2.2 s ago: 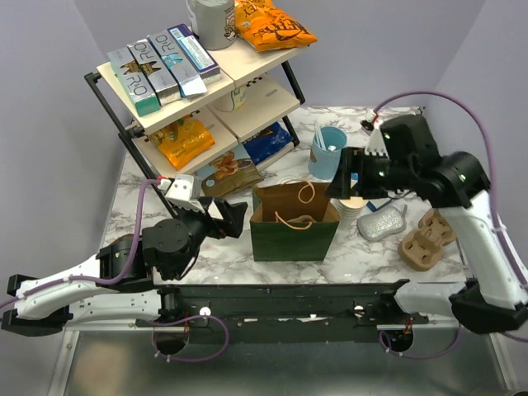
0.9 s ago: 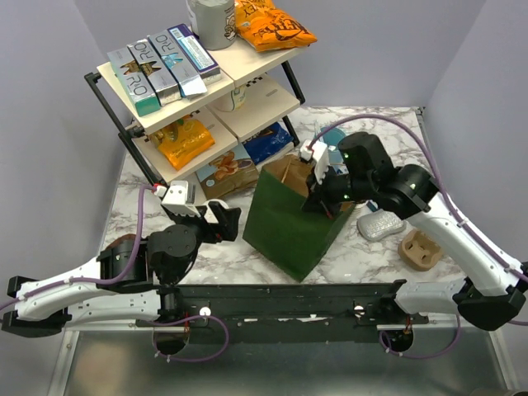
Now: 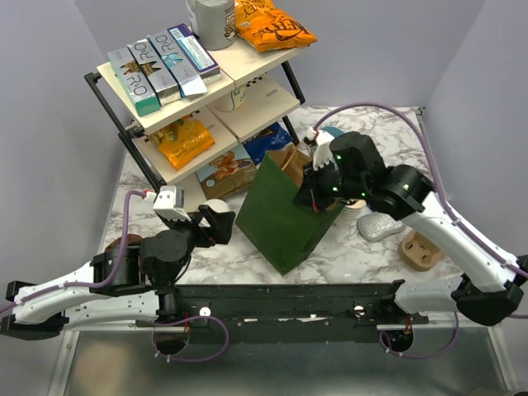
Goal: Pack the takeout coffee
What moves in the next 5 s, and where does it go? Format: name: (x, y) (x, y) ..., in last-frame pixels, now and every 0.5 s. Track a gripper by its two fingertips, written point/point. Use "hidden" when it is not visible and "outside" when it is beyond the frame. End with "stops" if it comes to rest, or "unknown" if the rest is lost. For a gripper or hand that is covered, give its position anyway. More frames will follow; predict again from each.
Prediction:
green paper bag: (289, 210) (284, 220) (280, 230) (281, 214) (276, 209) (263, 225) (263, 225) (262, 225) (273, 219) (281, 224) (289, 235)
robot's left gripper: (204, 212)/(233, 212) (205, 213)/(233, 213) (203, 214)/(230, 213) (202, 214)/(230, 214) (201, 213)/(228, 213) (199, 209)/(227, 207) (200, 195)/(232, 188) (209, 194)/(240, 189) (219, 189)/(249, 188) (249, 186)/(274, 202) (260, 204)/(279, 223)
robot's right gripper: (294, 200)/(294, 200) (294, 209)/(294, 209) (285, 213)/(285, 213) (293, 221)/(293, 221) (293, 231)/(296, 207) (297, 209)/(317, 175) (285, 188)/(317, 181) (296, 208)/(317, 206) (307, 191)/(307, 191) (314, 192)/(314, 192) (328, 218)/(328, 218)

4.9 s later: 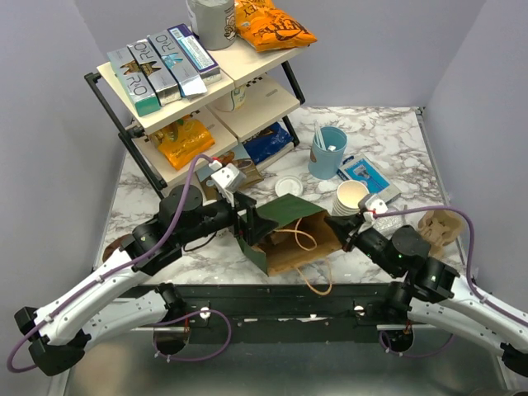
green paper bag: (289, 235) (288, 237) (288, 238) (293, 242) (294, 248) (290, 246) (285, 245) (285, 242) (283, 236) (281, 228) (280, 221)
robot's left gripper: (258, 202)/(278, 221) (268, 213)/(286, 232) (280, 218)/(296, 239) (286, 225)/(303, 243) (293, 234)/(293, 234) (293, 232)/(293, 232) (293, 229)/(293, 229) (292, 228)/(292, 228) (292, 226)/(292, 226) (281, 211)/(281, 211) (271, 201)/(271, 201)
robot's right gripper: (325, 216)/(325, 216) (324, 227)/(324, 227) (325, 224)/(325, 224) (330, 224)/(330, 224) (327, 232)/(338, 222) (323, 226)/(325, 222) (303, 247)/(304, 246) (302, 250)/(302, 250) (298, 235)/(300, 233) (295, 220)/(306, 212) (325, 191)/(352, 184)

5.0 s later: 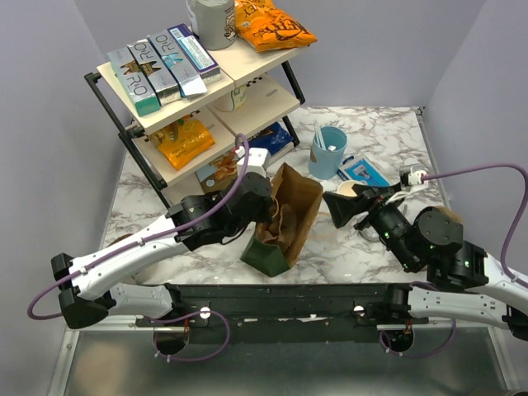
green paper bag: (280, 221) (277, 224) (275, 226) (275, 226) (279, 207) (283, 205) (280, 230) (269, 230) (269, 210) (276, 203) (282, 202)
robot's left gripper: (271, 201)/(271, 201) (263, 205)/(263, 205) (260, 208)/(260, 208) (256, 210)/(256, 210) (240, 210)/(264, 208) (216, 202)/(237, 208) (211, 203)/(235, 206) (200, 201)/(223, 202) (208, 197)/(235, 196) (230, 204)/(260, 204) (232, 236)/(260, 238)
robot's right gripper: (325, 191)/(352, 184) (311, 212)/(339, 206) (284, 224)/(316, 218) (302, 213)/(304, 213) (305, 190)/(305, 190) (309, 187)/(309, 187) (288, 187)/(288, 187) (286, 204)/(286, 204) (286, 191)/(286, 191) (294, 178)/(294, 178) (294, 195)/(294, 195)

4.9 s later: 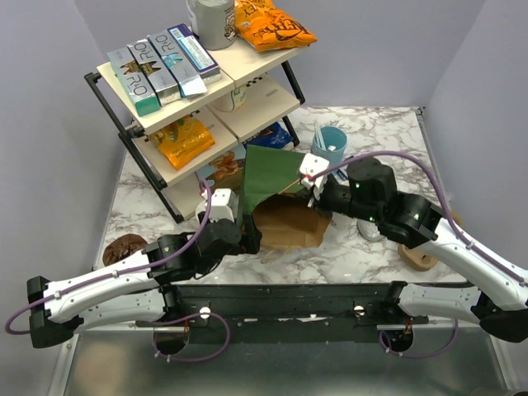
green paper bag: (282, 200) (281, 211) (280, 219) (279, 226) (281, 230) (284, 233) (284, 232) (286, 228) (283, 225) stops
robot's left gripper: (231, 232)/(260, 233) (232, 237)/(259, 238) (241, 240)/(250, 239) (248, 242)/(248, 242) (251, 239)/(251, 239) (254, 243)/(254, 243) (258, 248)/(258, 248) (261, 247)/(261, 247) (264, 248)/(264, 248) stops
robot's right gripper: (296, 193)/(296, 193) (291, 198)/(291, 198) (294, 209)/(294, 209) (281, 226)/(289, 207) (272, 271)/(271, 256) (265, 250)/(271, 242) (291, 233)/(299, 230) (289, 228)/(301, 226) (283, 240)/(290, 239) (276, 246)/(291, 241) (273, 223)/(292, 220)

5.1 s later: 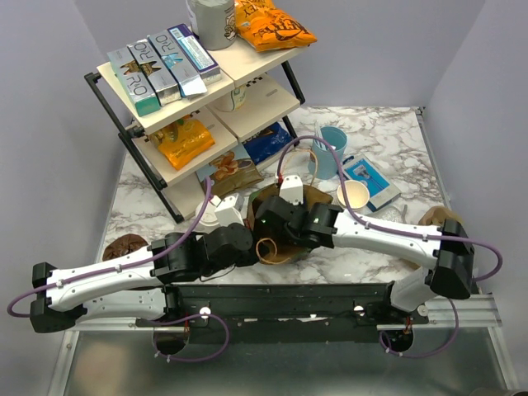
green paper bag: (287, 224) (279, 221) (282, 227) (284, 237) (285, 250) (286, 243) (288, 236) (295, 235) (299, 233) stops
robot's left gripper: (267, 248)/(267, 248) (265, 248)/(265, 248) (267, 245)/(267, 245) (267, 259)/(267, 259) (263, 267)/(263, 267) (258, 256)/(258, 256) (265, 250)/(265, 250) (267, 244)/(267, 244) stops
robot's right gripper: (275, 225)/(293, 222) (270, 241)/(285, 238) (272, 217)/(298, 213) (269, 234)/(290, 217) (293, 270)/(291, 232) (283, 267)/(283, 232) (287, 251)/(293, 224) (284, 250)/(285, 222) (292, 251)/(288, 224) (297, 247)/(290, 221) (287, 241)/(281, 216)

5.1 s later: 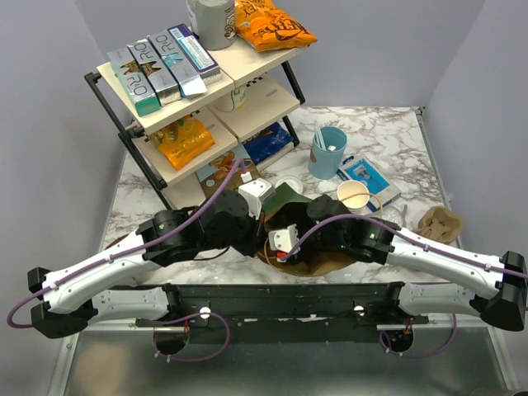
green paper bag: (303, 232) (303, 224) (304, 221) (299, 215) (299, 215) (299, 214) (298, 211) (294, 210) (285, 214) (286, 220) (292, 225)
robot's left gripper: (270, 241)/(270, 241) (267, 228)/(267, 228) (275, 224)/(275, 224) (272, 217)/(272, 217) (274, 218)/(274, 218) (278, 220)/(278, 220) (277, 222)/(277, 222) (265, 211)/(265, 211) (269, 216)/(269, 216) (275, 214)/(275, 214) (276, 220)/(276, 220)
robot's right gripper: (287, 242)/(283, 217) (289, 234)/(294, 215) (290, 231)/(299, 217) (300, 238)/(307, 230) (305, 238)/(306, 238) (306, 231)/(306, 231) (302, 234)/(302, 234) (300, 247)/(300, 247) (293, 253)/(293, 253) (308, 261)/(308, 261) (309, 270)/(309, 270)

